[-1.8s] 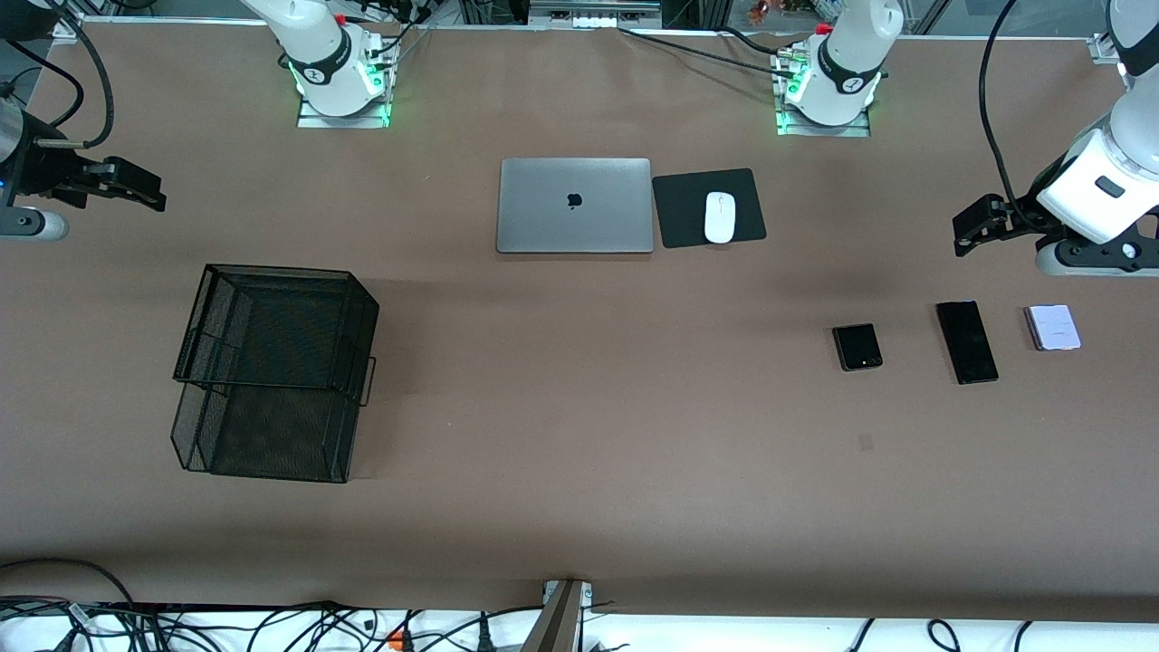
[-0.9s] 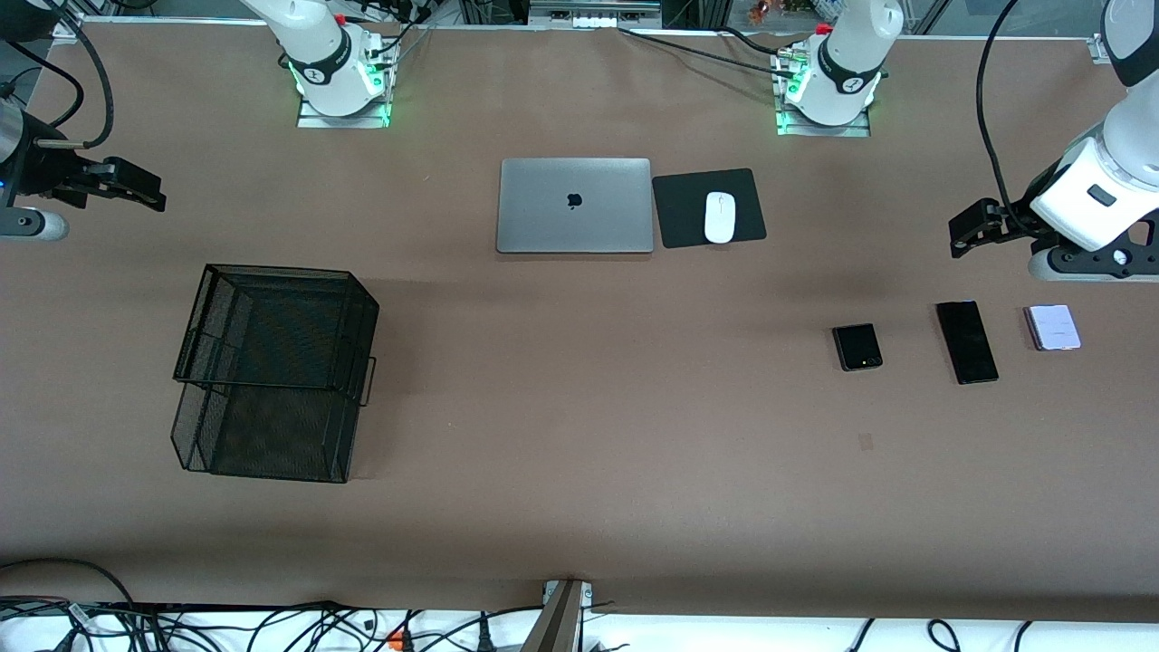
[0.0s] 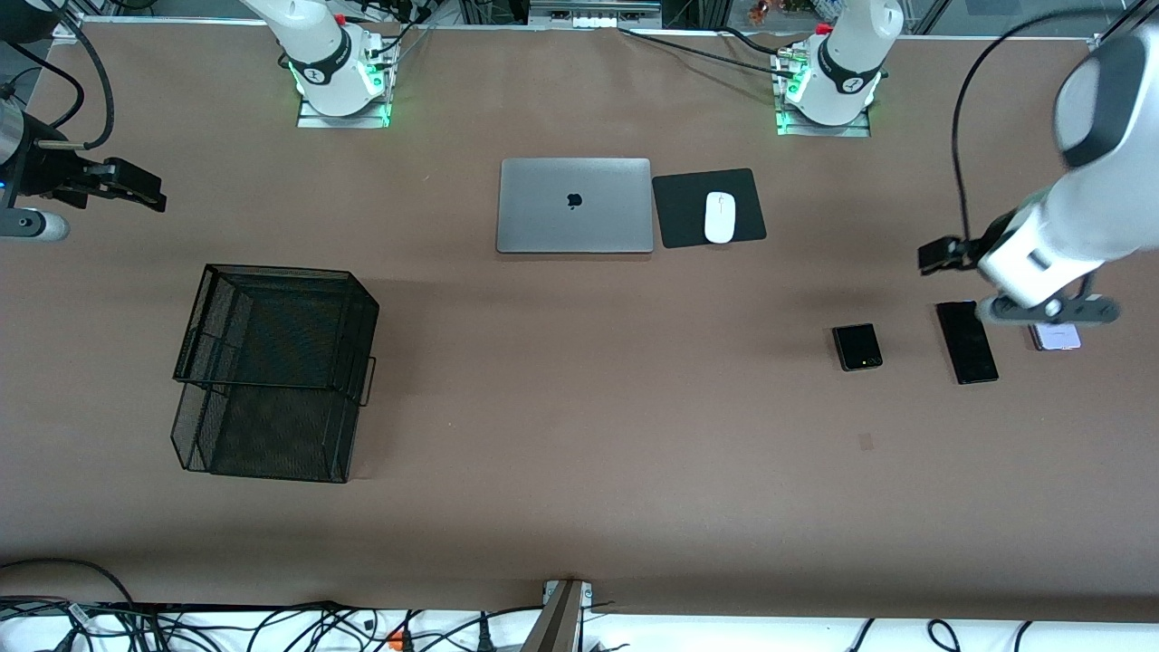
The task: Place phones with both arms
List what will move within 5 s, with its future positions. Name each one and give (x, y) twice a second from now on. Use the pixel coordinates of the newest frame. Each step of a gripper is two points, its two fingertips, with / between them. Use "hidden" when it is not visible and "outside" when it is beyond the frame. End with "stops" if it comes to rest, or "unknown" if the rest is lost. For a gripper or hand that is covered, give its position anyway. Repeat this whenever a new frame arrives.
small black folded phone: (857, 346) (857, 346) (857, 346) (857, 346) (857, 346) hidden hidden hidden hidden (603, 337) (603, 337)
robot's left gripper: (926, 267)/(994, 269) (873, 335)/(929, 337) (847, 344)/(896, 345) (834, 344)/(879, 344) (836, 345)/(873, 345) (831, 343)/(872, 345) (711, 317)/(754, 324) (580, 317)/(619, 324) (603, 330)/(652, 336) (726, 337)/(785, 335) (868, 332)/(935, 335)
robot's right gripper: (89, 202)/(160, 206) (89, 202)/(160, 206) (90, 203)/(161, 206) (90, 203)/(161, 207) (90, 204)/(162, 207) (94, 208)/(164, 211) (100, 217)/(169, 220) (106, 224)/(175, 226) (125, 234)/(196, 233) (283, 248)/(349, 249) (493, 242)/(553, 248)

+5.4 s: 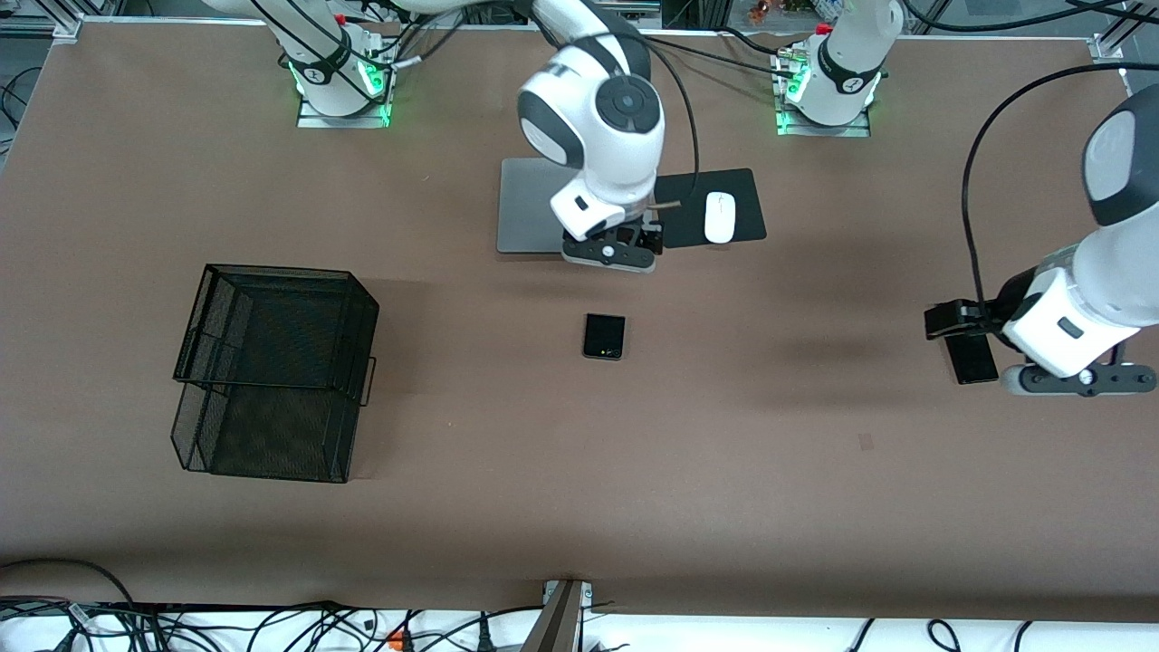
small black folded phone: (603, 337) (603, 337) (603, 337) (603, 337) (592, 336) (552, 322) hidden (219, 335) (231, 335) stops
robot's left gripper: (931, 331)/(1001, 330) (963, 331)/(1035, 332) (980, 325)/(1053, 325) (953, 289)/(1025, 290) (961, 287)/(1032, 287) (963, 288)/(1034, 286) (969, 289)/(1039, 287) (991, 338)/(1045, 328) (977, 366)/(1025, 358) (956, 359)/(1001, 355) (951, 357)/(994, 352)
robot's right gripper: (584, 251)/(637, 260) (582, 290)/(630, 299) (579, 318)/(625, 326) (580, 323)/(625, 331) (581, 328)/(619, 334) (501, 296)/(549, 302) (272, 309)/(327, 310) (205, 320)/(251, 321) (203, 322)/(250, 325) (180, 320)/(237, 323) (147, 280)/(210, 280)

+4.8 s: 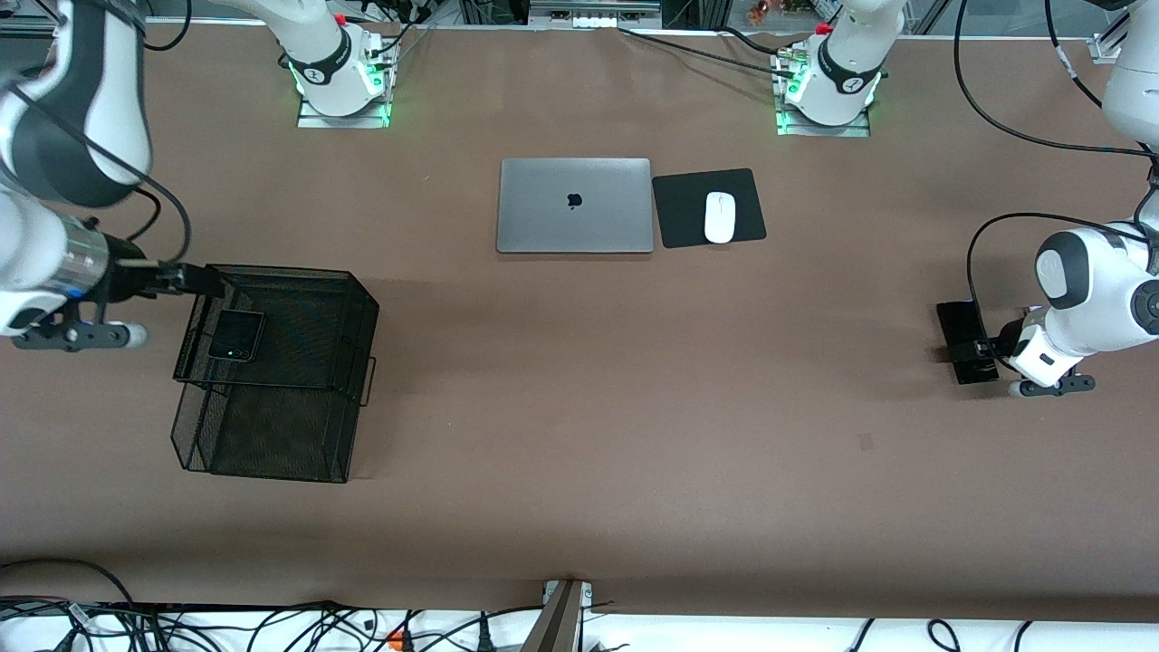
long black smartphone: (967, 342) (967, 342) (967, 342) (965, 342) (930, 345) (893, 348) (685, 344) (611, 335) stops
robot's left gripper: (953, 357)/(996, 353) (950, 356)/(992, 351) (950, 356)/(990, 351) (947, 355)/(988, 350) (947, 348)/(982, 347) (872, 357)/(909, 365) (667, 356)/(704, 357) (638, 343)/(683, 336) (870, 365)/(922, 361) (998, 345)/(1053, 342) (1054, 322)/(1105, 320)
robot's right gripper: (157, 291)/(219, 291) (135, 271)/(200, 272) (139, 270)/(204, 274) (136, 273)/(202, 277) (136, 273)/(201, 277) (136, 273)/(202, 277) (136, 275)/(202, 279) (137, 280)/(203, 284) (214, 287)/(281, 290) (482, 286)/(542, 284) (593, 317)/(643, 308)

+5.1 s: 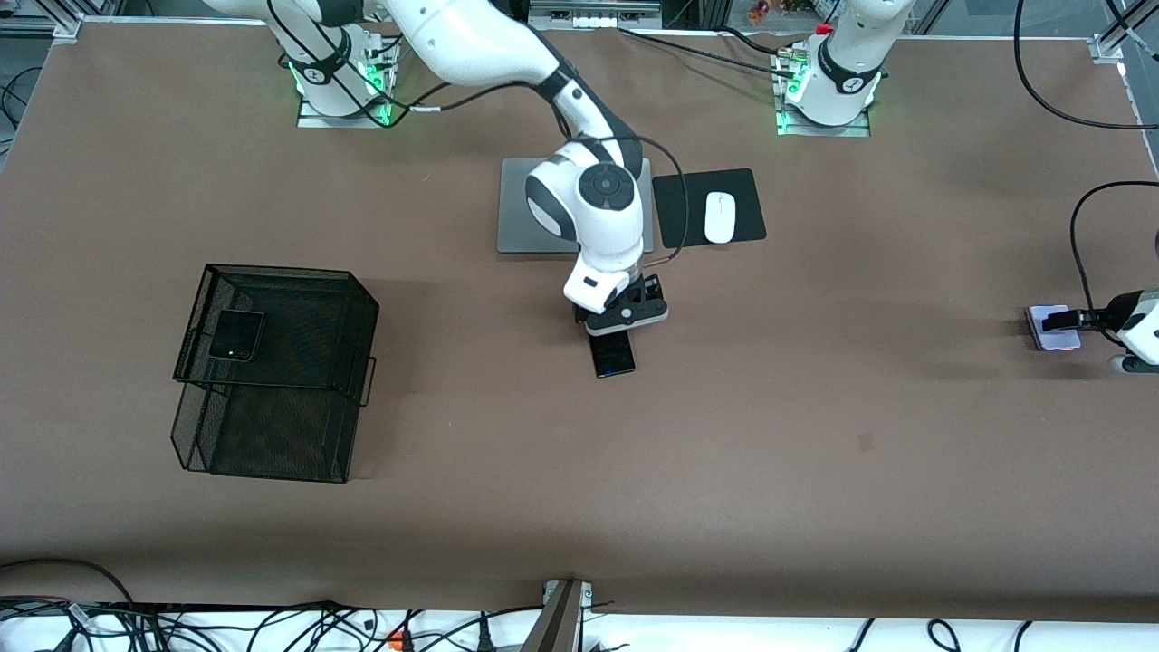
long black smartphone: (608, 335) (608, 335) (608, 336) (569, 334) (459, 326) (349, 318) (288, 316) (292, 324) stops
lavender folded phone: (1052, 328) (1052, 328) (1052, 328) (1043, 332) (1016, 345) (989, 357) (887, 360) (683, 351) (612, 345) stops
robot's left gripper: (1047, 324)/(1096, 324) (1044, 327)/(1090, 328) (1039, 328)/(1083, 329) (1031, 331)/(1071, 330) (1033, 333)/(1068, 333) (1015, 350)/(1054, 353) (883, 372)/(923, 374) (656, 360)/(695, 360) (597, 339)/(642, 329) (790, 363)/(846, 360) (929, 335)/(1001, 336)
robot's right gripper: (594, 326)/(642, 316) (591, 338)/(636, 326) (583, 345)/(627, 334) (587, 342)/(624, 333) (504, 317)/(552, 316) (289, 317)/(339, 322) (270, 313)/(315, 319) (275, 318)/(322, 322) (257, 323)/(312, 326) (253, 309)/(311, 317) (450, 300)/(504, 316)

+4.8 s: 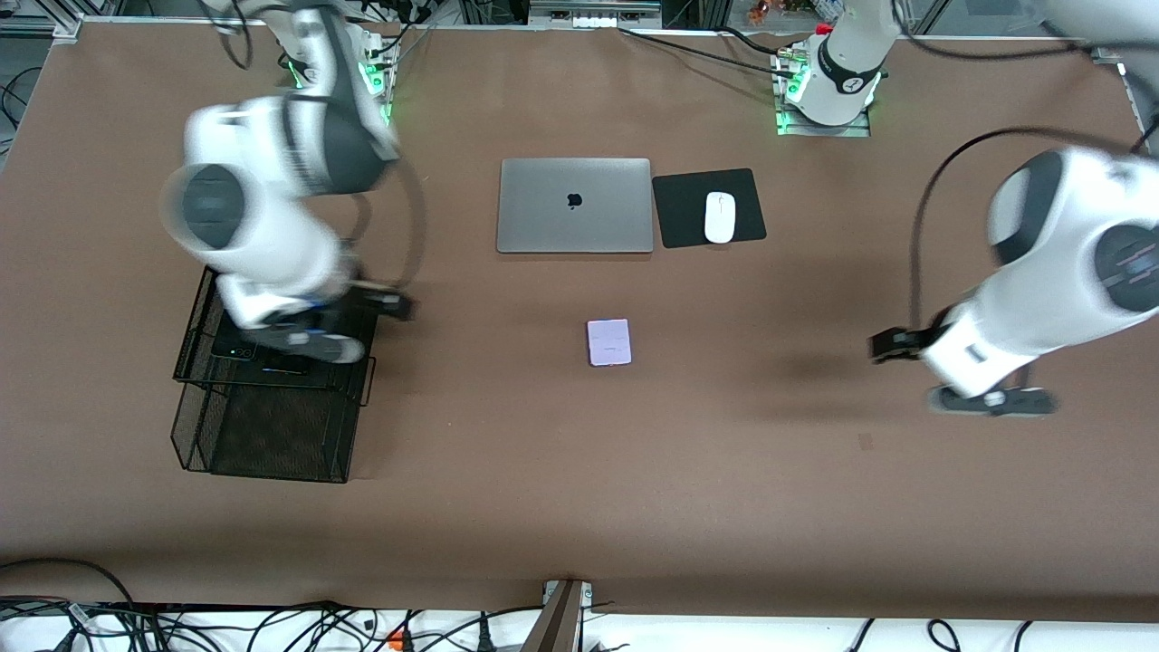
lavender folded phone: (608, 342) (608, 342) (608, 342) (608, 342) (606, 340) (489, 373) (316, 418) (248, 446) (261, 439) (270, 429) (276, 418)
robot's left gripper: (879, 356)/(943, 358) (949, 327)/(1024, 327) (961, 322)/(1037, 321) (996, 301)/(1077, 300) (975, 247)/(1054, 247) (969, 253)/(1049, 256) stops
robot's right gripper: (343, 301)/(400, 315) (542, 301)/(594, 315) (583, 325)/(631, 329) (582, 342)/(628, 342) (586, 341)/(626, 341) (489, 350)/(538, 355) (284, 415)/(334, 420) (205, 449)/(253, 449) (242, 437)/(287, 438) (240, 413)/(291, 416) (189, 400)/(246, 404)

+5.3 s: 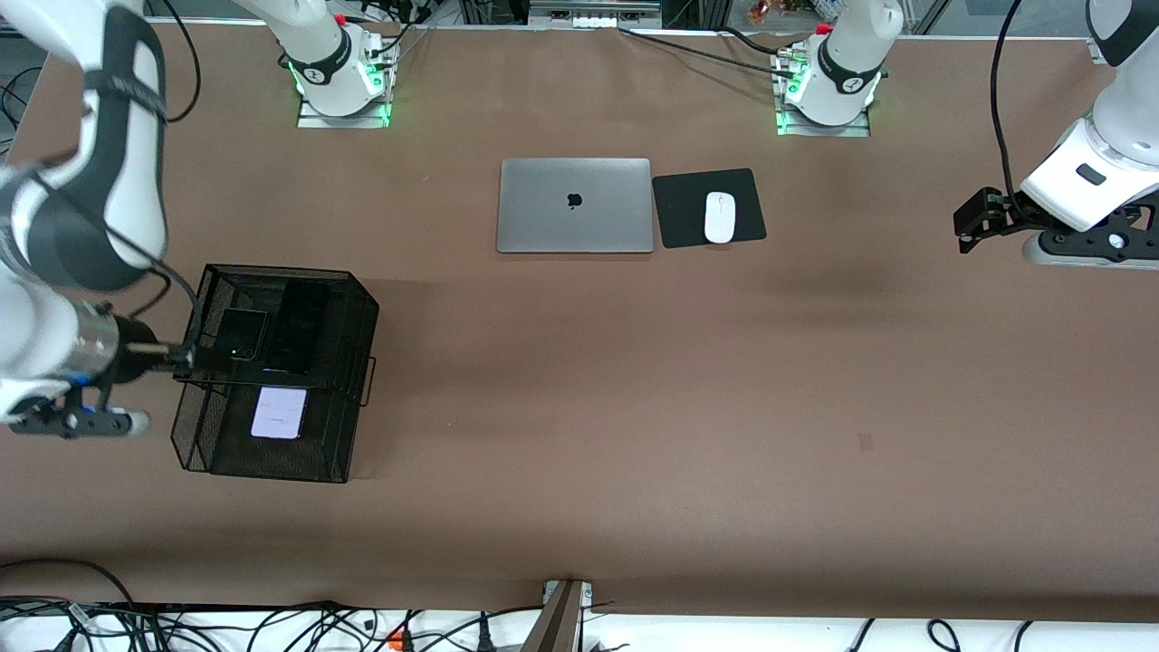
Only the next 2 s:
robot's right gripper: (162, 361)/(225, 364) (130, 300)/(197, 302) (130, 264)/(201, 264) (100, 241)/(170, 245) unknown

